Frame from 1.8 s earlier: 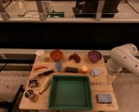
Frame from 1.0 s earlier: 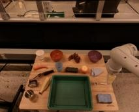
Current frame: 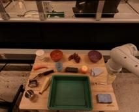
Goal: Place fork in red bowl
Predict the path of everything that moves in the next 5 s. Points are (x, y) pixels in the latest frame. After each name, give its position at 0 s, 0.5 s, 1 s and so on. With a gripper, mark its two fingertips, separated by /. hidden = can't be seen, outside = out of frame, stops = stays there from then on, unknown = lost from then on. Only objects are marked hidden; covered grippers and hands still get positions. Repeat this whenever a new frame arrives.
robot's right gripper: (108, 82)/(104, 66) (108, 82)/(104, 66) (108, 82)/(104, 66) (108, 82)/(104, 66) (108, 82)/(104, 66) (108, 83)/(103, 67) (106, 84)/(101, 68) (104, 86)/(99, 70) (103, 86)/(97, 71) (102, 86)/(96, 71) (101, 85)/(95, 70)

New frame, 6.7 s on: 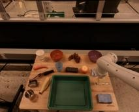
robot's right gripper: (99, 83)/(93, 70) (100, 83)/(94, 70) (101, 85)/(96, 71) (102, 87)/(97, 73) (102, 88)/(97, 74) (102, 88)/(97, 75) (102, 89)/(97, 75) (101, 89)/(97, 76) (101, 88)/(97, 77) (101, 87)/(98, 78) (101, 86)/(98, 79)

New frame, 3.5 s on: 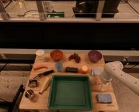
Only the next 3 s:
robot's right gripper: (101, 89)/(97, 76) (101, 88)/(97, 77) (101, 87)/(98, 78) (101, 86)/(98, 79) (100, 85)/(98, 79) (100, 83)/(99, 81) (100, 82)/(100, 81)

